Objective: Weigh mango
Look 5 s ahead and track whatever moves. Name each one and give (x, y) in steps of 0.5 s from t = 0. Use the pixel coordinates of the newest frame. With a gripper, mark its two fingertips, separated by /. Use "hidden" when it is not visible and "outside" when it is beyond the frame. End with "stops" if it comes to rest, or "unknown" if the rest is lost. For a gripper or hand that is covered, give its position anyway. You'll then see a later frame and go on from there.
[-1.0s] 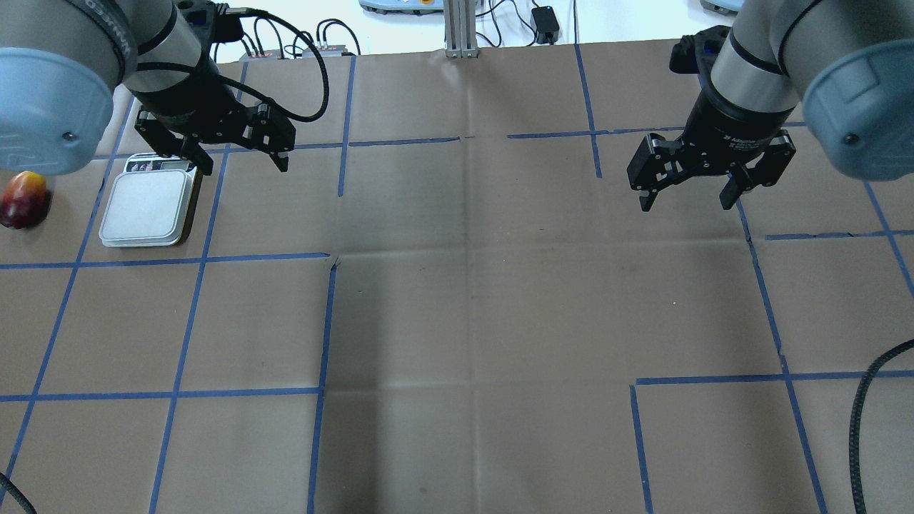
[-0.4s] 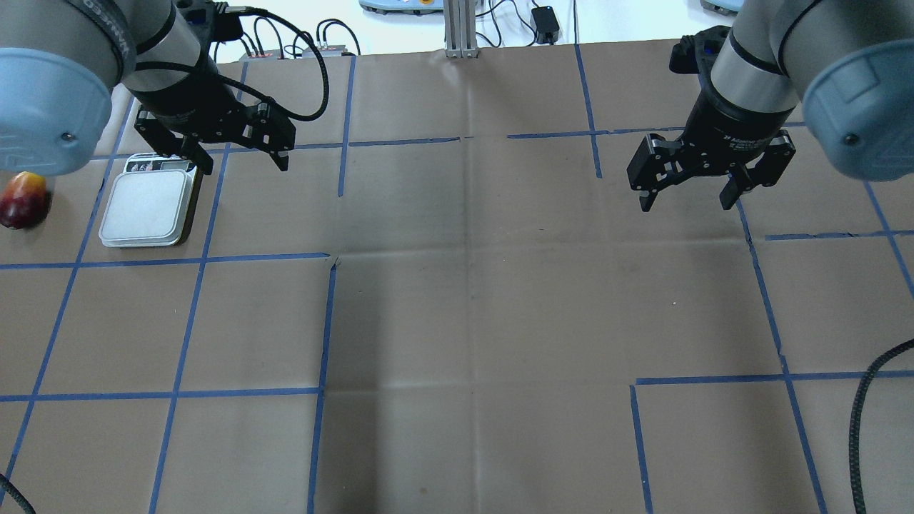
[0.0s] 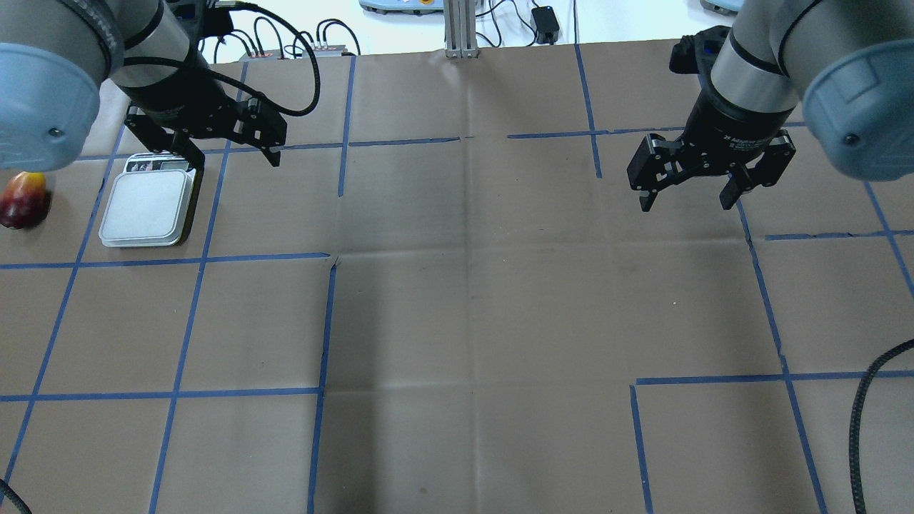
red-yellow mango: (23, 200) (23, 200) (23, 200) (23, 200) (23, 200) (23, 200) (28, 199) (11, 180) (46, 159) (101, 177) (134, 187)
robot's left gripper: (205, 166)/(274, 161) (93, 156)/(161, 148) outside/(9, 156) outside outside/(9, 172) (8, 200)/(48, 198) (16, 207)/(51, 205) outside/(24, 186) (40, 168)/(74, 163) (111, 185)/(143, 179) (118, 190)/(155, 182)

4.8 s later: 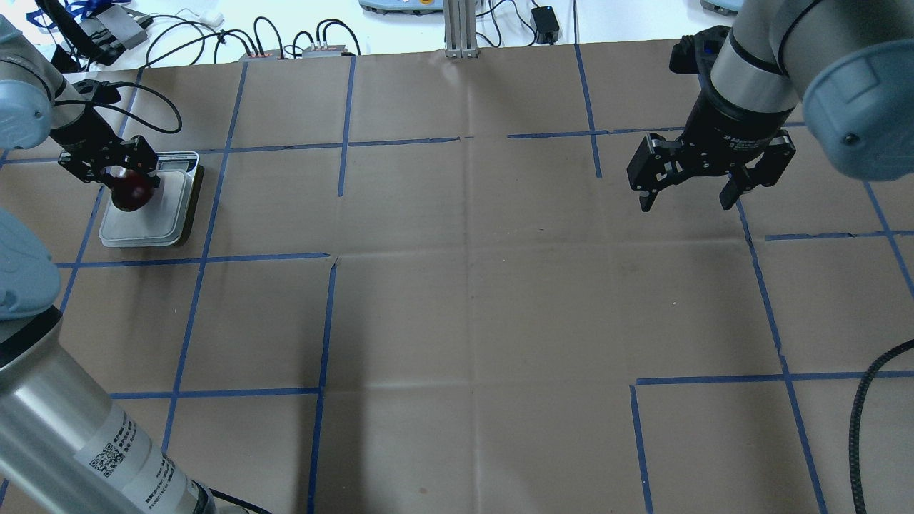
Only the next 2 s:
robot's left gripper: (123, 192)/(155, 186) (92, 168)/(140, 160) (82, 132)/(141, 117) (196, 137)/(261, 122) (229, 182)/(297, 175)

